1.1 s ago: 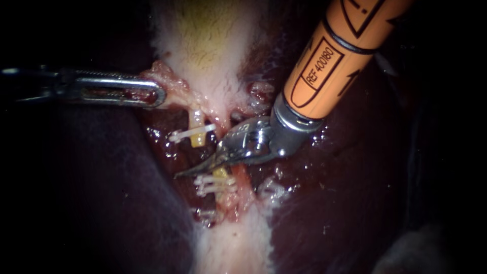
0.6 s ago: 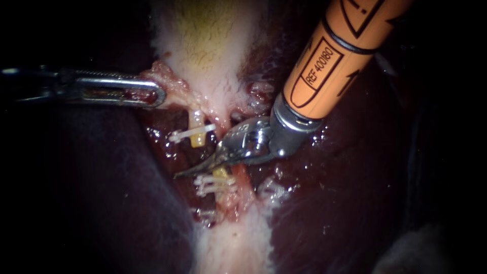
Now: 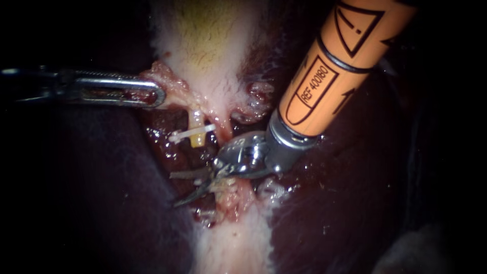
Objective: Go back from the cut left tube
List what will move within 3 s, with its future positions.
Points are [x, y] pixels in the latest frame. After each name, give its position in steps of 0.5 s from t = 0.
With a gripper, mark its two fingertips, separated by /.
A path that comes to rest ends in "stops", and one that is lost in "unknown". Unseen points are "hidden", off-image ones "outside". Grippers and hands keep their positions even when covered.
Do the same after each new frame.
gallbladder with clipped duct stump: [207, 58] [207, 58] [207, 58] [207, 58] [209, 58] [217, 59] [220, 62]
left gripper: [164, 95]/[161, 98] [164, 95]/[161, 98] [164, 95]/[161, 98] [165, 95]/[162, 98] [171, 95]/[168, 98] [188, 97]/[185, 100] [194, 103]/[190, 107]
right gripper (scissors): [170, 175]/[174, 205] [214, 167]/[218, 205] [258, 160]/[261, 205] [283, 147]/[288, 193] [293, 140]/[297, 186] stops

